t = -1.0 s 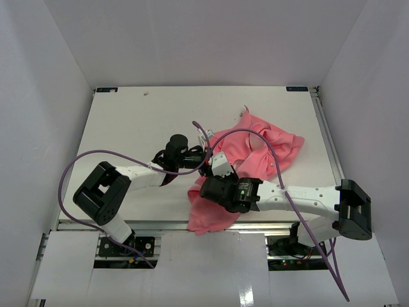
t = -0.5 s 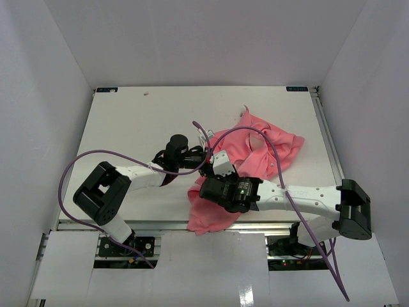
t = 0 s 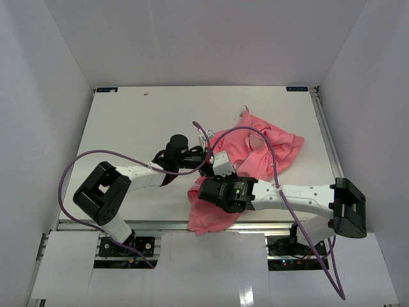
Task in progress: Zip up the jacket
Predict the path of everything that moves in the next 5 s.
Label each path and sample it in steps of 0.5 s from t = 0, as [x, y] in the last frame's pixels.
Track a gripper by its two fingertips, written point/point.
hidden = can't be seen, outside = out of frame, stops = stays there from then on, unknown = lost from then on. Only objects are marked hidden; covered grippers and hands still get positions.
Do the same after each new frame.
robot's left gripper: [228, 175]/[228, 175] [228, 175]/[228, 175] [228, 175]/[228, 175] [228, 174]/[228, 174] [228, 174]/[228, 174] [228, 174]/[228, 174] [227, 173]/[227, 173] [227, 170]/[227, 170] [228, 170]/[228, 170] [219, 174]/[219, 174] [205, 176]/[205, 176]
robot's right gripper: [231, 183]/[234, 181] [229, 182]/[233, 180] [232, 180]/[232, 180] [235, 179]/[235, 179] [233, 175]/[233, 175] [235, 173]/[235, 173] [238, 167]/[238, 167] [237, 159]/[237, 159] [243, 150]/[243, 150] [248, 141]/[248, 141] [268, 127]/[268, 127]

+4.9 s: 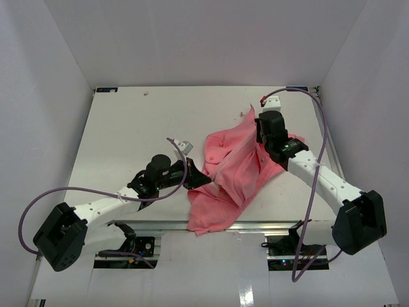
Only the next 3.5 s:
pink jacket: [238, 169] [237, 166] [227, 158] [211, 151] [214, 155] [217, 159] stops
robot's left gripper: [211, 180]/[211, 180] [188, 160]/[188, 160] [167, 124]/[167, 124] [136, 105]/[136, 105] [140, 97]/[144, 94] [164, 104]/[182, 100] [204, 150]/[222, 158] [192, 139]/[209, 150]
robot's right gripper: [263, 129]/[263, 129] [269, 119]/[269, 119] [289, 111]/[289, 111] [286, 108]/[286, 108] [288, 113]/[291, 114] [268, 123]/[288, 126] [270, 137]/[291, 137] [270, 148]/[291, 145]

